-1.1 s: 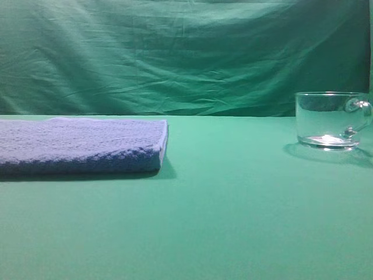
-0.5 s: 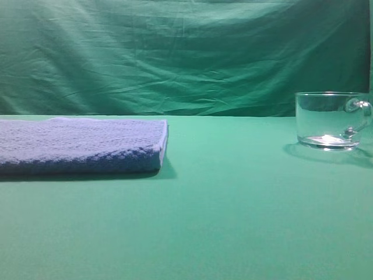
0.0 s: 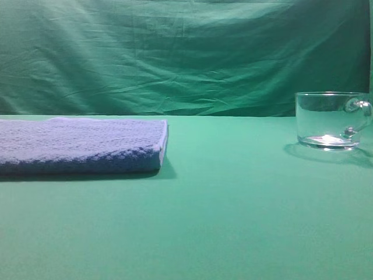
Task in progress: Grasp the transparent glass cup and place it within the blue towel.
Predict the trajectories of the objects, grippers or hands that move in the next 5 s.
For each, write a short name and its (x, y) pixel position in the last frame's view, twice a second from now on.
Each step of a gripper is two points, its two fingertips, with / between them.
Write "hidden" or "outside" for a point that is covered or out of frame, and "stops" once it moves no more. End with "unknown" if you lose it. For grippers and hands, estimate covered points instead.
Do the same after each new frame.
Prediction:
transparent glass cup: (332, 120) (332, 120) (332, 120) (332, 120) (332, 120) (332, 120) (325, 119) (251, 113) (157, 105) (62, 98) (34, 105)
black robot gripper: outside outside outside outside outside (353, 81)/(372, 81) (337, 125)/(360, 126) (267, 127)/(284, 127) (174, 115)/(189, 116) (81, 104)/(95, 104) (38, 107)/(77, 106)

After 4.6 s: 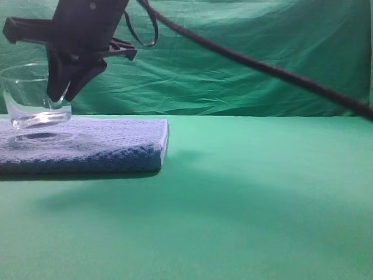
transparent glass cup: (36, 96) (33, 108) (32, 111) stops
black robot gripper: (55, 101)/(68, 101) (32, 109)/(80, 109) outside outside outside outside outside outside outside outside outside

